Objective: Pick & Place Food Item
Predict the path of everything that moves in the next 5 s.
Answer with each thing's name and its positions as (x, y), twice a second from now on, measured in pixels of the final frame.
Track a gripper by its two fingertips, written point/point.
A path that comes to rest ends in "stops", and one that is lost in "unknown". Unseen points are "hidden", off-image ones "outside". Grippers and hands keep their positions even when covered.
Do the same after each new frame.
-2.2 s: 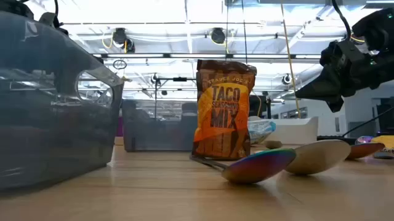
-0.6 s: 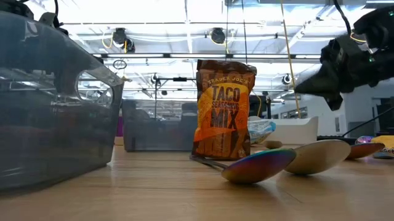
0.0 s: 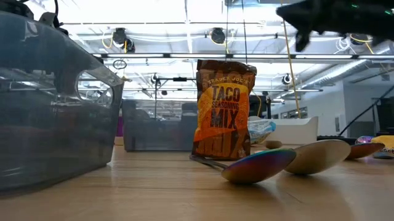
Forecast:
robot's left gripper: (105, 63)/(104, 61) (106, 49)/(105, 47) (106, 49)/(106, 47) (98, 15)/outside (98, 7)/outside (114, 4)/outside (131, 5)/outside (141, 14)/outside (141, 15)/outside (141, 17)/outside (140, 20)/(141, 2)
robot's right gripper: (271, 11)/(271, 11) outside (202, 4)/(202, 4) (202, 5)/(202, 5) outside/(204, 2) outside (241, 3)/(243, 22) (280, 96)/(276, 99) (280, 124)/(279, 119) (270, 134)/(270, 128) (271, 139)/(270, 132)

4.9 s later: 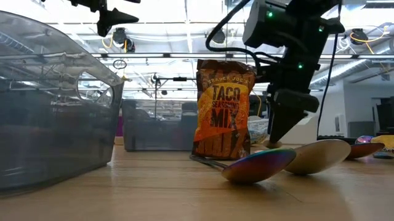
silver spoon: (263, 145) (263, 145) (265, 144) (268, 142) (263, 110) (248, 82) (237, 54) (229, 24) (207, 8) (198, 2) hidden
gray translucent bin: (177, 125) (177, 125) (177, 125) (177, 125) (177, 125) (177, 125) (173, 125) (166, 125) stops
robot's left gripper: (140, 20)/(141, 2) (140, 21)/(141, 3) (140, 21)/(141, 4) (140, 22)/(141, 5) (140, 22)/(141, 5) (149, 38)/(151, 23) (176, 36)/(177, 18) (191, 29)/(191, 9) (209, 12)/outside (208, 9)/outside (205, 21)/(204, 2)
robot's right gripper: (271, 139)/(270, 132) (269, 138)/(269, 133) (280, 145)/(280, 143) (279, 140)/(279, 140) (269, 91)/(269, 91) (250, 48)/(250, 48) (242, 19)/(242, 19) outside outside outside outside

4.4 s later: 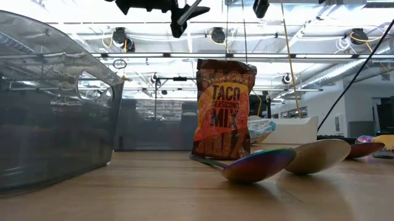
silver spoon: (198, 2) hidden hidden hidden hidden hidden hidden hidden hidden (230, 5) (250, 11)
robot's left gripper: (208, 10)/outside (205, 21)/(204, 0) (205, 15)/(204, 9) (205, 10)/(205, 7) outside outside outside outside outside outside outside
robot's right gripper: outside outside outside outside outside outside outside outside outside (235, 3)/(235, 4) (248, 5)/(248, 6)

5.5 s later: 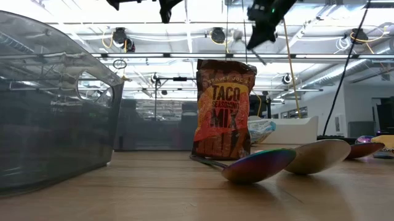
silver spoon: (251, 50) (262, 82) (275, 107) hidden hidden hidden hidden hidden hidden hidden hidden
robot's left gripper: outside outside outside (192, 0)/outside (192, 5)/outside (192, 6)/outside (192, 7)/outside (192, 7)/outside (192, 7)/outside outside outside
robot's right gripper: (249, 53)/(249, 53) (264, 86)/(264, 86) (279, 108)/(279, 108) (283, 120)/(283, 120) (278, 126)/(278, 126) (283, 130)/(283, 130) (283, 131)/(283, 131) (281, 130)/(282, 130) (282, 129)/(283, 128) (268, 84)/(271, 85) (260, 37)/(263, 42)

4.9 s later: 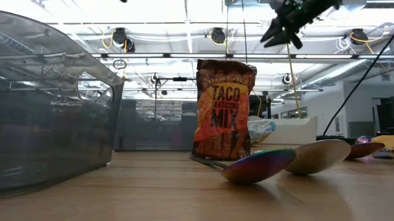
robot's left gripper: outside outside outside (123, 6)/outside (109, 34)/(109, 19) (76, 54)/(77, 42) (71, 86)/(73, 68) (85, 91)/(88, 80) (115, 87)/(121, 80) (128, 94)/(133, 89) (128, 99)/(132, 95)
robot's right gripper: (261, 40)/(264, 44) (238, 37)/(241, 44) outside outside outside outside outside outside/(199, 3) outside/(200, 7) outside/(201, 13) outside/(202, 17)

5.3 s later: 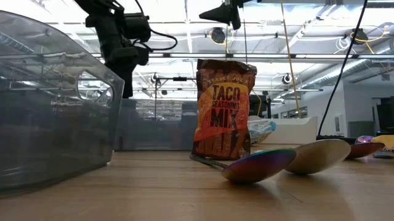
spice bottle with purple label: (126, 122) (126, 122) (126, 122) (126, 122) (128, 108) (133, 76) (139, 40) (126, 29) (83, 2) hidden hidden
robot's left gripper: (128, 100)/(132, 96) (127, 107)/(130, 104) (126, 107)/(129, 105) (128, 107)/(130, 105) (126, 97)/(127, 94) (139, 47)/(139, 40) (138, 30)/(136, 20) (123, 19)/(119, 6) outside outside outside
robot's right gripper: outside/(202, 17) outside/(202, 17) outside/(202, 17) outside/(202, 19) outside/(202, 19) (196, 1)/(203, 21) (198, 5)/(204, 25) (201, 15)/(208, 33) (201, 15)/(210, 33) outside/(211, 12) outside

